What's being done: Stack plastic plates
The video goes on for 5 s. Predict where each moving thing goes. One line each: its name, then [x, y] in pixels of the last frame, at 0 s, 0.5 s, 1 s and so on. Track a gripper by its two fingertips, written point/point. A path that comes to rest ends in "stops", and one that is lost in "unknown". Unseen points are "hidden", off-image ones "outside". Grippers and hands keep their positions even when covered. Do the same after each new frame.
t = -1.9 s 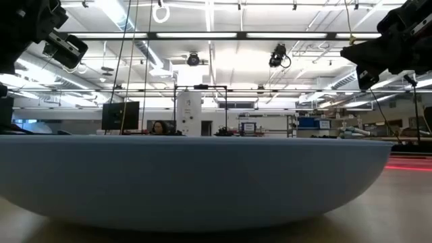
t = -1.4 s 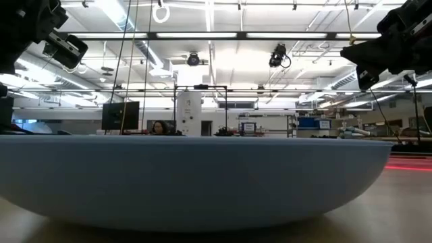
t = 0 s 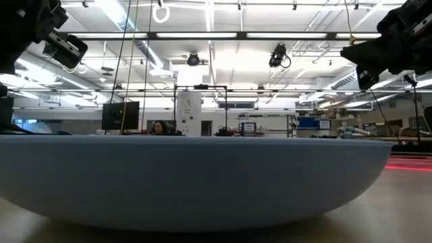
robot's left gripper: outside outside outside outside outside outside outside outside outside outside [55, 4]/outside

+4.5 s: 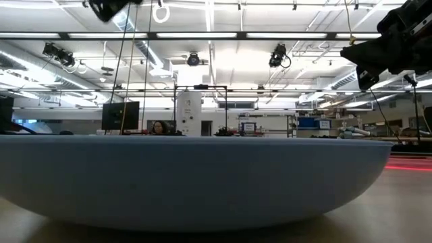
green plastic plate: hidden hidden hidden hidden hidden hidden hidden [146, 88] [188, 75] [202, 66] [205, 62]
robot's left gripper: outside [55, 4]/outside outside [15, 122]/outside [14, 152]/outside [14, 160]/outside [12, 159]/[8, 160] [69, 83]/[67, 83] [156, 59]/[155, 59] [166, 54]/[165, 54] [166, 50]/[165, 50]
robot's right gripper: [342, 50]/[340, 52] [342, 50]/[340, 52] [342, 50]/[340, 52] [342, 50]/[340, 52] [342, 50]/[340, 52] [342, 50]/[340, 52] [342, 50]/[340, 52] [345, 20]/[343, 22] [333, 16]/[331, 18] [286, 19]/[270, 23] [258, 56]/[243, 53]

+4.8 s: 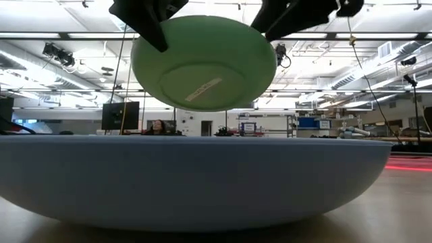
green plastic plate: [204, 63] [206, 60] [254, 61] [333, 57] hidden hidden hidden hidden hidden hidden hidden
robot's left gripper: [165, 51]/[164, 50] [170, 50]/[168, 50] [176, 32]/[168, 32] [141, 24]/[137, 21] [143, 7]/outside [148, 6]/outside [144, 16]/[143, 4] [146, 18]/[141, 5] [126, 65]/[115, 53] [149, 42]/[142, 30] [149, 43]/[142, 31]
robot's right gripper: [263, 38]/[246, 36] [254, 59]/[246, 57] [276, 55]/[275, 54] [352, 34]/[351, 35] outside outside outside [305, 64]/[294, 58] [271, 127]/[264, 120] [266, 159]/[260, 153] [254, 148]/[253, 148]

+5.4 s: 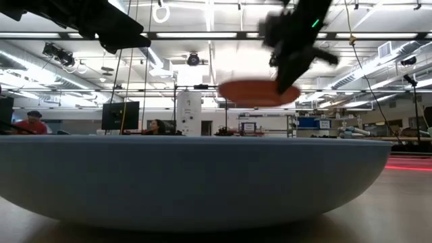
light blue plastic plate: [188, 181] [188, 181] [188, 181] [188, 181] [188, 181] [188, 181] [188, 181] [188, 181] [186, 180] [254, 111] [377, 60]
orange plastic plate: [259, 93] [342, 56] [408, 26] hidden hidden hidden hidden hidden hidden hidden hidden
robot's right gripper: [278, 91]/[277, 91] [393, 24]/[391, 24] outside outside outside outside outside outside [392, 198]/[300, 172] [348, 144]/[343, 143] outside

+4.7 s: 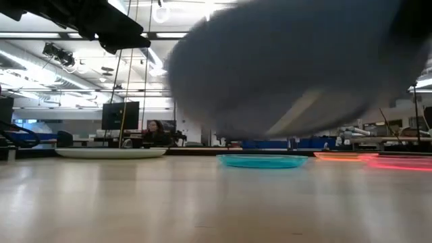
light blue plastic plate: [299, 65] [429, 57] hidden hidden hidden hidden hidden hidden hidden hidden hidden
green plastic plate: hidden hidden hidden hidden hidden hidden hidden [430, 138] [429, 139] [419, 95] [321, 37]
robot's left gripper: [149, 43]/[141, 31] [149, 43]/[142, 31] [149, 43]/[141, 31] [149, 43]/[141, 31] [149, 43]/[141, 31] [149, 43]/[141, 31] [149, 42]/[143, 30] [150, 41]/[143, 30] [150, 40]/[146, 21] [146, 36]/[137, 15] [125, 44]/[100, 26]
robot's right gripper: [400, 35]/[397, 35] outside outside outside outside outside outside outside outside outside outside

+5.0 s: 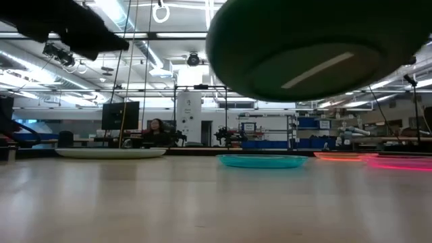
light blue plastic plate: hidden [274, 50] [261, 57] [246, 57] [238, 54] [241, 55] [245, 52] [231, 46] [221, 39] [236, 51] [232, 58]
green plastic plate: [321, 37] [282, 51] [261, 61] [246, 60] [238, 58] [241, 59] [245, 55] [231, 50] [220, 43] [236, 55] [232, 63]
robot's left gripper: [125, 44]/[100, 26] [160, 24]/[145, 29] [168, 33]/[154, 55] [176, 35]/[163, 62] [186, 39]/[177, 68] [197, 51]/[188, 77] [201, 51]/[194, 73] [204, 41]/[197, 68] [188, 15]/[183, 44] [181, 19]/[174, 44] [193, 54]/[184, 71]
robot's right gripper: outside [310, 28]/[307, 30] [284, 42]/[282, 43] [263, 43]/[262, 44] [244, 27]/[243, 28] [240, 27]/[240, 28] [234, 25]/[234, 26] [224, 18]/[224, 20] [231, 22]/[230, 23] [258, 38]/[257, 39] [271, 53]/[268, 53]

